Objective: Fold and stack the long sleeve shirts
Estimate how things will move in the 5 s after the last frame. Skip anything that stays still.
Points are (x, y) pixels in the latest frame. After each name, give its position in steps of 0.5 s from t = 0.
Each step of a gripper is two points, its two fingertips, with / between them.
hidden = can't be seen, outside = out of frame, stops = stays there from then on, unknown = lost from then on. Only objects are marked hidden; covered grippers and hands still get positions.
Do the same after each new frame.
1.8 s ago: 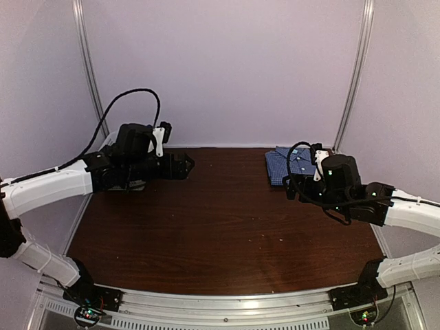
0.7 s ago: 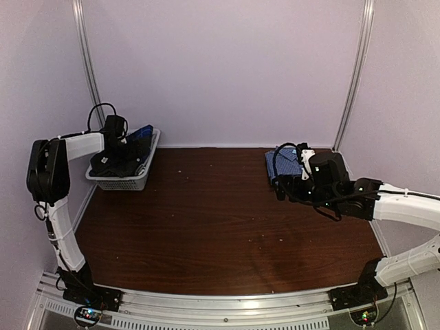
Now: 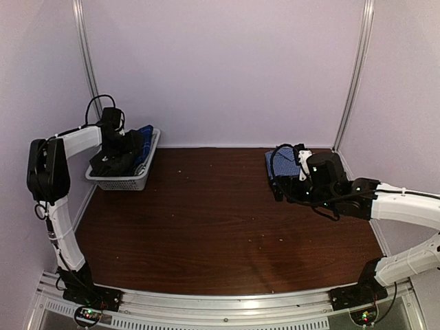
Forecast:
dark pinstriped shirt: (119, 155) (147, 124) (225, 136) (222, 206) (218, 211) (217, 215) (217, 217) (225, 210) (214, 215) (210, 217) (211, 215)
left gripper: (131, 141)/(128, 139) (145, 107)/(143, 104) (218, 113)/(217, 110) (225, 185)/(226, 182) (221, 185)/(222, 182) (230, 195)/(234, 188) (248, 208)/(253, 200) (259, 193)/(261, 190) (218, 210)/(221, 205) (202, 208)/(204, 203) (202, 195)/(202, 192)
right gripper: (277, 199)/(271, 182) (275, 197)/(268, 179) (282, 186)/(276, 169) (279, 200)/(273, 183) (265, 214)/(259, 200) (268, 209)/(261, 195) (283, 203)/(277, 190) (296, 202)/(288, 187) (289, 209)/(280, 196) (265, 221)/(257, 210) (239, 225)/(236, 218)

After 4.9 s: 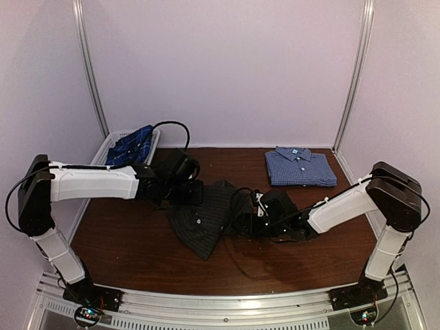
dark pinstriped shirt: (209, 217) (216, 212) (219, 212) (218, 218) (216, 219) (222, 203) (228, 186) (218, 208) (215, 213) stops
left gripper: (203, 197)/(203, 193) (198, 190)/(198, 187) (193, 191)/(193, 188) (188, 199)/(188, 196) (188, 195)/(188, 193) (190, 204)/(190, 202) (192, 215)/(192, 213) (185, 209)/(187, 204) (191, 203)/(194, 198) (200, 198)/(202, 194) (196, 209)/(198, 205)
right gripper: (237, 232)/(233, 223) (246, 206)/(244, 201) (251, 198)/(250, 194) (251, 212)/(250, 208) (247, 227)/(246, 223) (248, 188)/(248, 184) (251, 142)/(250, 139) (236, 165)/(235, 161) (239, 191)/(238, 186) (246, 213)/(245, 209) (244, 220)/(242, 216)

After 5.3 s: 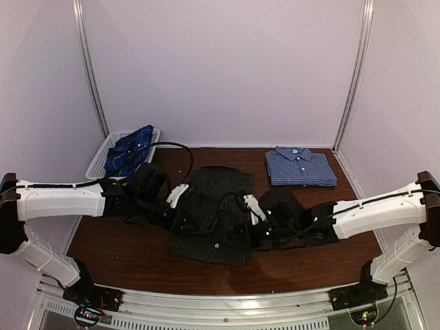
dark pinstriped shirt: (214, 217) (212, 226) (210, 240) (211, 241) (211, 242) (219, 236) (223, 231) stops
left gripper: (195, 230)/(197, 227) (171, 260)/(173, 258) (167, 269)/(170, 265) (178, 235)/(180, 231) (189, 201)/(190, 198) (196, 187)/(197, 185) (198, 183)/(200, 180) (200, 202)/(205, 195) (203, 219)/(207, 214) (204, 217)/(206, 214) (202, 210)/(203, 208)
right gripper: (234, 236)/(233, 232) (240, 273)/(239, 270) (236, 290)/(235, 286) (239, 246)/(238, 242) (242, 202)/(241, 198) (244, 181)/(242, 178) (245, 178)/(243, 173) (252, 201)/(247, 191) (252, 219)/(247, 208) (249, 224)/(244, 215) (245, 225)/(243, 220)

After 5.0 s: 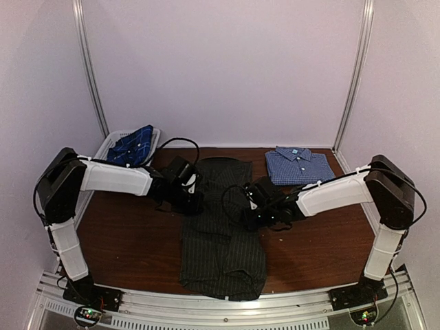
dark pinstriped shirt: (223, 231) (223, 230) (222, 226) (221, 216) (223, 211) (224, 204) (228, 198) stops
left gripper: (201, 210)/(203, 207) (192, 187)/(193, 184) (174, 166)/(175, 163) (147, 132)/(148, 129) (130, 121)/(131, 118) (117, 107)/(118, 104) (123, 114)/(124, 111) (130, 141)/(133, 133) (162, 150)/(165, 146) (181, 223)/(186, 219) (189, 240)/(195, 236)
right gripper: (245, 225)/(243, 221) (249, 213)/(248, 209) (260, 187)/(259, 183) (290, 148)/(290, 145) (313, 133)/(313, 129) (332, 122)/(332, 119) (333, 128)/(332, 125) (314, 145)/(304, 140) (273, 169)/(268, 162) (241, 226)/(235, 218) (233, 252)/(226, 244)

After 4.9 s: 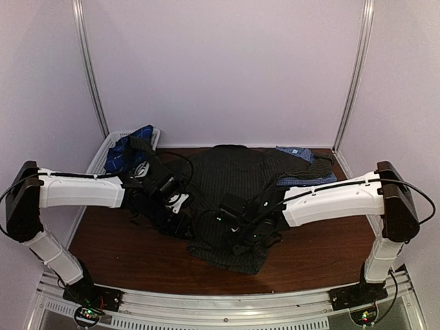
left gripper: (189, 239)/(195, 236) (190, 244)/(195, 240) (184, 251)/(190, 247) (198, 250)/(204, 245) (213, 248)/(219, 243) (221, 252)/(227, 247) (218, 246)/(223, 242) (216, 240)/(223, 233) (220, 247)/(226, 243) (223, 247)/(229, 243) (215, 248)/(220, 244)
right gripper: (233, 252)/(226, 244) (232, 251)/(226, 245) (233, 256)/(230, 252) (254, 255)/(252, 251) (275, 254)/(273, 250) (290, 253)/(289, 250) (284, 242)/(281, 236) (282, 246)/(280, 240) (287, 255)/(284, 250) (285, 255)/(283, 251) (285, 251)/(283, 248)

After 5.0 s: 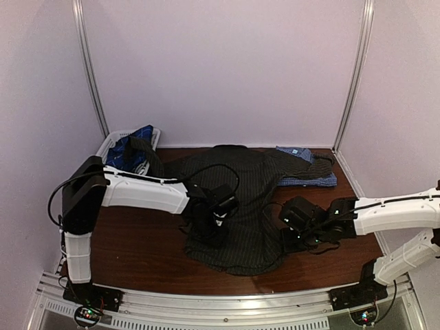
dark pinstriped shirt: (232, 201) (236, 203) (238, 203) (238, 204) (238, 204) (236, 205) (231, 211) (228, 218) stops
left gripper: (217, 247)/(222, 244) (176, 249)/(182, 243) (210, 250)/(216, 244) (226, 254)/(231, 249) (226, 254)/(228, 251) (194, 252)/(196, 249) (164, 264)/(166, 261) (150, 276)/(152, 274) (147, 269)/(154, 264) (169, 209)/(174, 205) (182, 196)/(188, 192)
right gripper: (284, 251)/(283, 247) (302, 258)/(300, 255) (303, 260)/(302, 256) (299, 256)/(298, 252) (297, 255)/(296, 252) (298, 256)/(296, 253) (303, 266)/(301, 262) (305, 274)/(304, 270) (299, 266)/(293, 257) (307, 187)/(300, 179) (319, 165)/(312, 157)

